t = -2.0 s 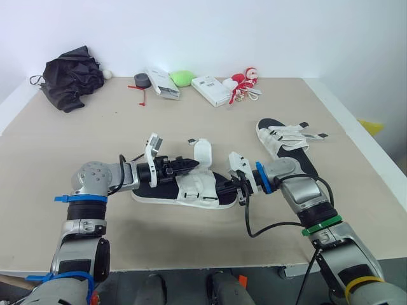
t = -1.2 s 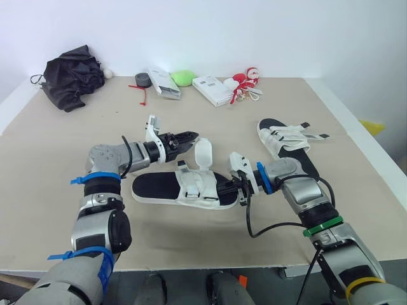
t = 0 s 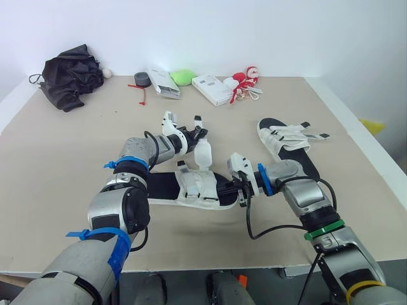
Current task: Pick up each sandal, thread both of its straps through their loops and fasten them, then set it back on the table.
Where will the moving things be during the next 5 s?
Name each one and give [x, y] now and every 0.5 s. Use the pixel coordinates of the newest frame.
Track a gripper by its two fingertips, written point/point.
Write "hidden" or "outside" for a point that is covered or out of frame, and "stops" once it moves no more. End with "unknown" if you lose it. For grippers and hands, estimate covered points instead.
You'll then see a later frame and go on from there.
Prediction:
left gripper: [207, 130]/[205, 133] [220, 126]/[219, 128] [217, 166]/[218, 172] [211, 176]/[209, 196] [196, 208]/[193, 230] [203, 216]/[204, 235] [213, 213]/[218, 228] [215, 196]/[217, 204] [216, 181]/[216, 184] [217, 181]/[217, 183] [218, 187]/[217, 189]

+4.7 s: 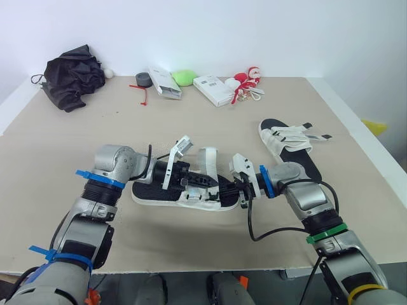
left gripper: [218, 183]/[218, 185] [218, 190]/[216, 192] [216, 191]/[215, 193] [215, 190]/[214, 192] [217, 193]/[217, 197] [215, 190]/[218, 205] [198, 177]/[201, 189] [194, 203]/[197, 221] [199, 209]/[201, 223] [207, 211]/[207, 218] [213, 205]/[212, 208]

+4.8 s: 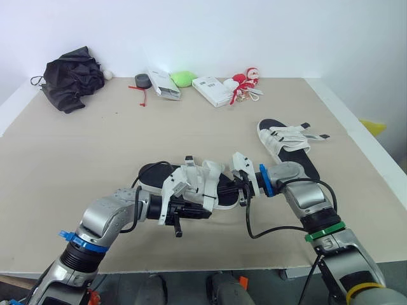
white sandal with black insole: [189, 184] [189, 184] [189, 183] [189, 182] [189, 182] [189, 183] [189, 183] [189, 184] [188, 184] [189, 182] [190, 170]
left gripper: [212, 212]/[211, 215] [214, 194]/[213, 197] [216, 177]/[215, 179] [216, 161]/[215, 163] [209, 156]/[208, 158] [216, 157]/[215, 159] [222, 158]/[221, 160] [220, 156]/[219, 158] [214, 131]/[213, 133] [193, 122]/[191, 125] [187, 172]/[191, 193]
right gripper: [208, 189]/[209, 192] [208, 188]/[209, 191] [208, 188]/[209, 191] [209, 187]/[209, 191] [209, 188]/[209, 191] [209, 188]/[210, 191] [209, 189]/[210, 192] [209, 188]/[209, 192] [208, 188]/[209, 192] [212, 186]/[212, 189] [211, 165]/[211, 168]

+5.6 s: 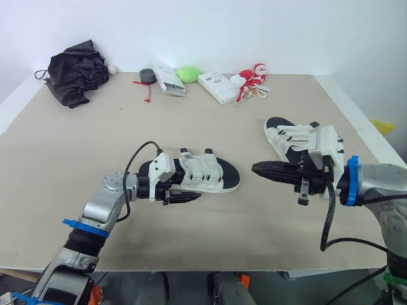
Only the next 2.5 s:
white sandal with black insole: [190, 173] [193, 173] [187, 169] [137, 156] [97, 147] [97, 147]
left gripper: [193, 174]/[202, 194] [195, 172]/[201, 189] [194, 165]/[200, 175] [148, 146]/[159, 153] [112, 136]/[128, 139] [113, 154]/[138, 156]
right gripper: [252, 166]/[252, 169] [252, 169]/[252, 171] [244, 172]/[244, 174] [234, 169]/[234, 171] [226, 166]/[226, 169] [231, 166]/[231, 169]

